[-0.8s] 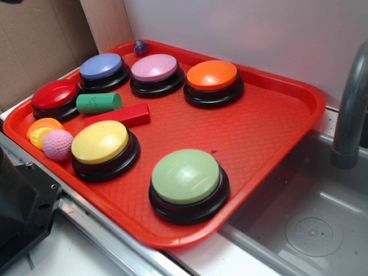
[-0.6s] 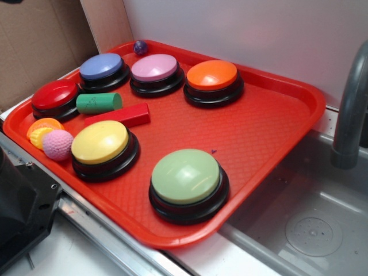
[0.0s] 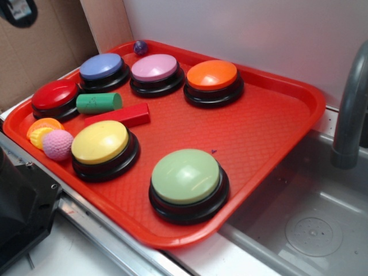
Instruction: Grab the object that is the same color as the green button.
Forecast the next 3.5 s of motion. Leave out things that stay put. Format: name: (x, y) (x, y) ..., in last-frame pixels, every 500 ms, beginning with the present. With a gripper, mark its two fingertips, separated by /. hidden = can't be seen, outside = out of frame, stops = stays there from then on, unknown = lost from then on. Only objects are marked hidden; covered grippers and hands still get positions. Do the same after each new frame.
green cylinder: (99, 103) (99, 103) (99, 103) (99, 103) (99, 103) (100, 104) (102, 102) (95, 96)
robot's right gripper: (10, 7)/(32, 20) (46, 31)/(53, 49) (71, 56)/(69, 80) (99, 80)/(85, 105) (117, 91)/(98, 115) (116, 95)/(100, 115) (114, 97)/(102, 113) (107, 87)/(99, 102)

